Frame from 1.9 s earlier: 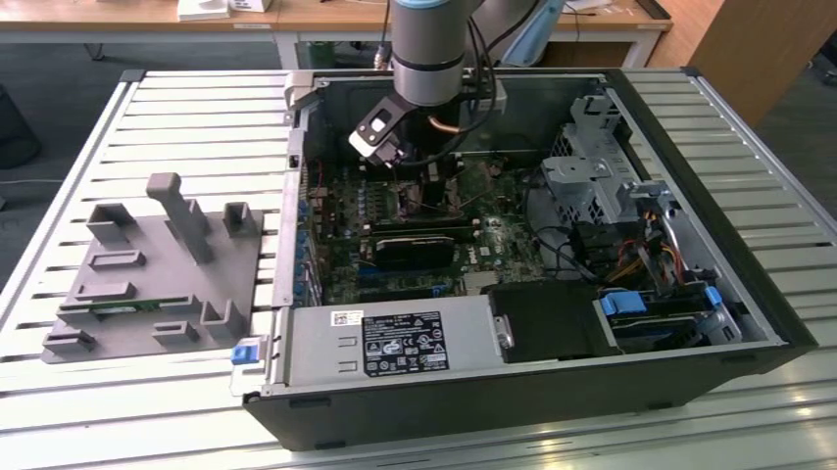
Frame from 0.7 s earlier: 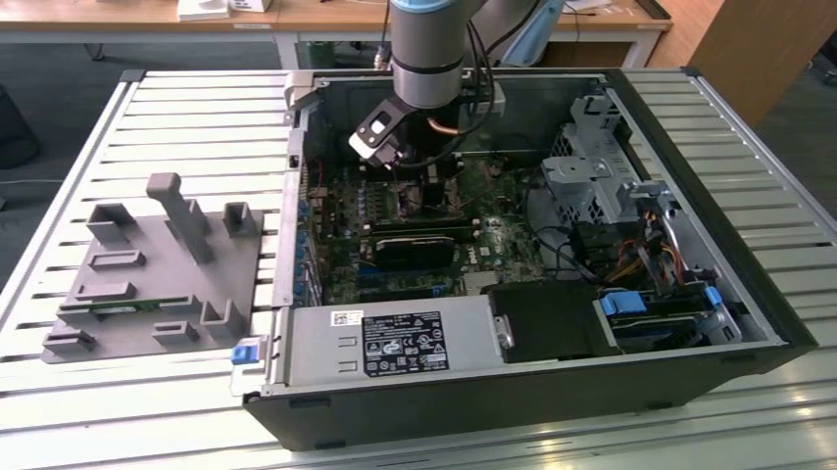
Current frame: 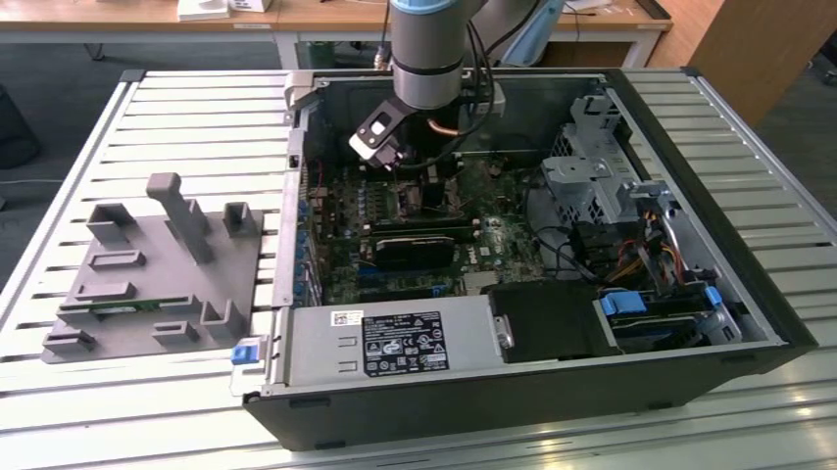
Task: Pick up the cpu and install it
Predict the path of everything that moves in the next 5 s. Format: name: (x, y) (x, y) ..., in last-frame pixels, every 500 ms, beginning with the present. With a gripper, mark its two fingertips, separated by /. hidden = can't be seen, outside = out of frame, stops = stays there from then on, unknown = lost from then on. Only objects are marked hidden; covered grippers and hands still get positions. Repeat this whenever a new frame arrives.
gripper: (429, 229)/(425, 205) (430, 230)/(425, 203) (430, 228)/(425, 201) (430, 225)/(425, 198) (430, 222)/(425, 195) (430, 216)/(426, 196) (429, 211)/(427, 201) (428, 206)/(428, 205) stops

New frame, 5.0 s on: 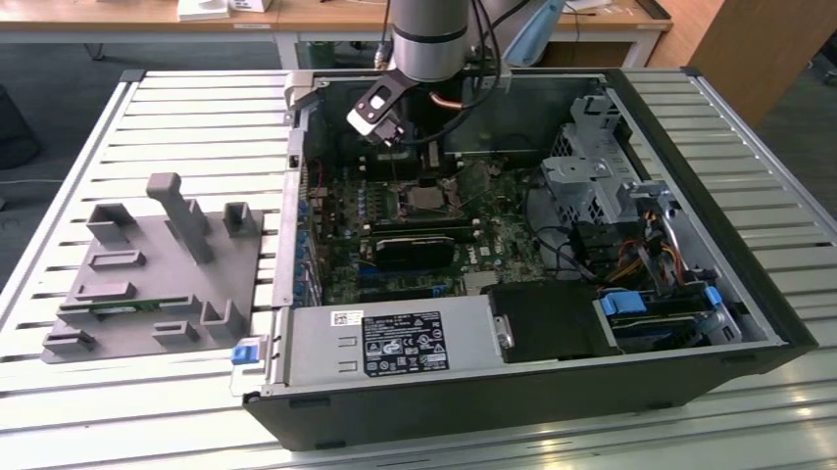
gripper: (428, 203)/(428, 202) (428, 200)/(428, 200) (428, 197)/(428, 197) (429, 194)/(429, 194) (429, 190)/(429, 190) (429, 185)/(429, 184) (430, 179)/(429, 179) (430, 178)/(430, 178) (434, 178)/(434, 178) (442, 178)/(442, 178) (443, 181)/(443, 180)

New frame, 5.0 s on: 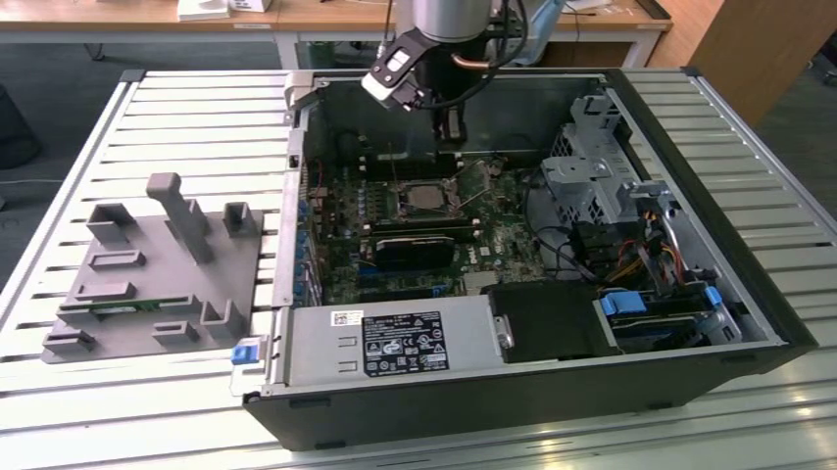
gripper: (443, 181)/(443, 180) (448, 181)/(447, 180) (454, 180)/(454, 180) (455, 177)/(455, 177) (463, 176)/(463, 176) (471, 176)/(471, 175) (476, 175)/(476, 175) (480, 175)/(480, 175) (484, 175)/(484, 174) (490, 174)/(490, 174) (492, 176)/(492, 175)

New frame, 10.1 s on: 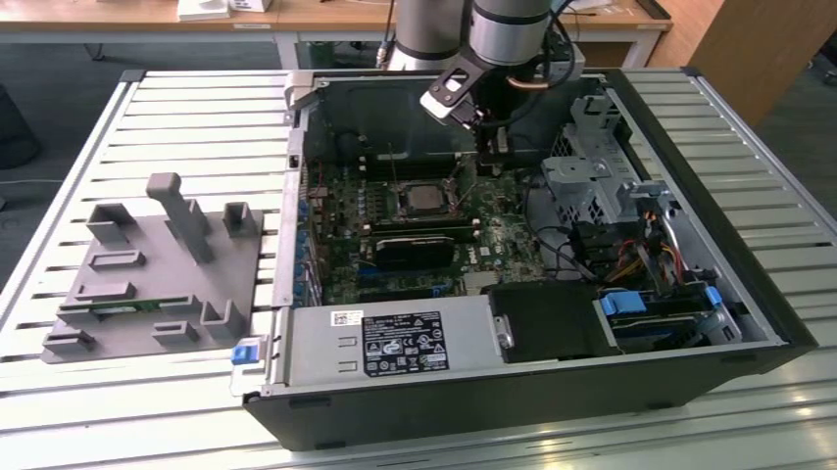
metal CPU socket cover frame: (464, 179) (464, 178) (463, 177) (462, 177) (460, 177) (459, 176) (456, 176) (447, 181) (429, 195) stops
gripper: (483, 189)/(483, 189) (483, 189)/(482, 189) (481, 189)/(481, 189) (480, 189)/(480, 189) (478, 190)/(478, 189) (477, 190)/(477, 189) (473, 190)/(473, 190) (465, 191)/(464, 191) (459, 194)/(459, 194) (450, 199)/(450, 198) (444, 200)/(444, 200)

